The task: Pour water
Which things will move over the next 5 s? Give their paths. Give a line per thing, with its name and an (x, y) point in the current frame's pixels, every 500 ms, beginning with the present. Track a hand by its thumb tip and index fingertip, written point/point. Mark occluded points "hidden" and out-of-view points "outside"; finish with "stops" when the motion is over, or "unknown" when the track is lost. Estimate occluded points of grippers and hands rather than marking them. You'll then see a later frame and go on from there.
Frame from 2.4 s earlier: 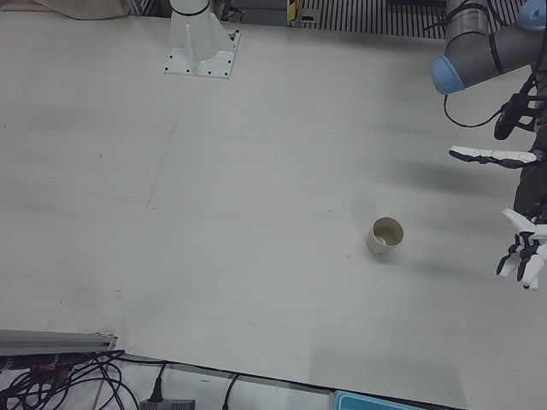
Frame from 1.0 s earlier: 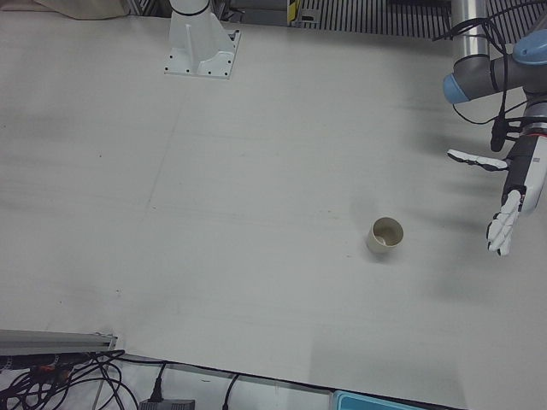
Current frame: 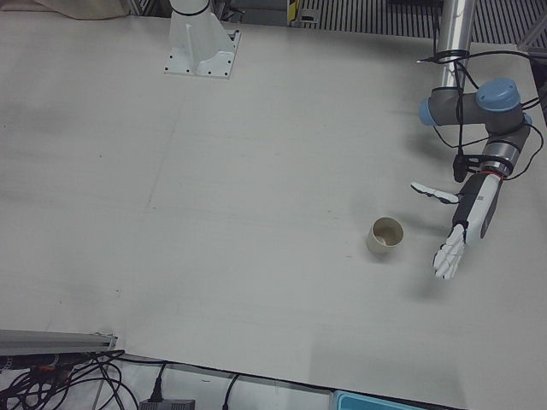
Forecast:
beige cup: (385, 235) (385, 235) (384, 234) (383, 233) (380, 231) (363, 224) (347, 216) (341, 212) (343, 210) (352, 211) (358, 212)
right robot hand: (411, 184)/(434, 264) (389, 195)/(407, 272) (378, 203)/(391, 267) (373, 209)/(381, 254) (367, 214)/(369, 243) (349, 207)/(352, 236) (331, 200)/(334, 230) (324, 194)/(328, 226) (325, 190)/(331, 224) (332, 190)/(340, 226) (337, 190)/(347, 226)

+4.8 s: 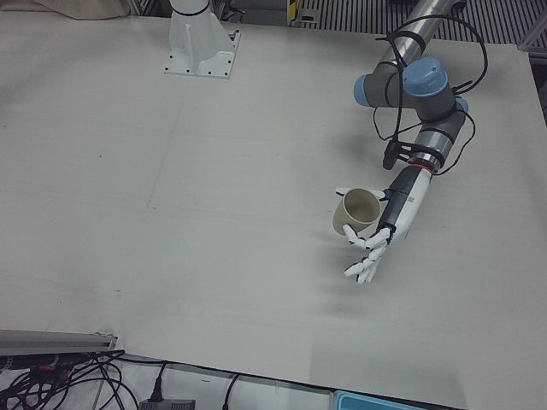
beige cup: (356, 212) (359, 212) (362, 212) (300, 198) (234, 184) (168, 170) (147, 168) (125, 167) (132, 169) (213, 180) (295, 192)
right robot hand: (336, 190)/(345, 226) (339, 190)/(348, 226) (342, 189)/(351, 226) (289, 177)/(286, 211) (233, 164)/(218, 196) (177, 152)/(150, 180) (159, 152)/(129, 179) (141, 152)/(108, 178) (146, 154)/(115, 180) (217, 161)/(197, 192) (287, 168)/(279, 205)

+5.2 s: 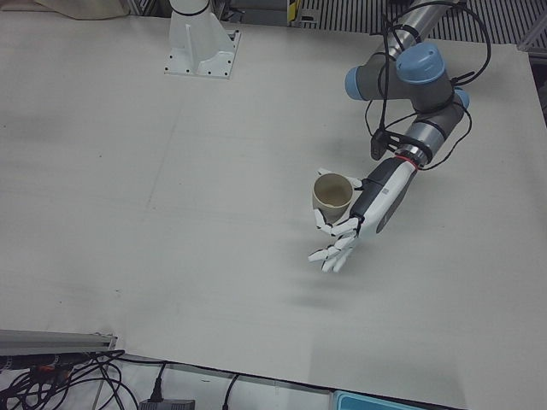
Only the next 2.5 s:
beige cup: (332, 197) (371, 194) (374, 199) (372, 205) (352, 213) (327, 220)
right robot hand: (319, 171)/(316, 210) (353, 168)/(357, 205) (358, 175)/(361, 210) (358, 183)/(360, 217) (347, 191)/(350, 224) (332, 196)/(338, 229)

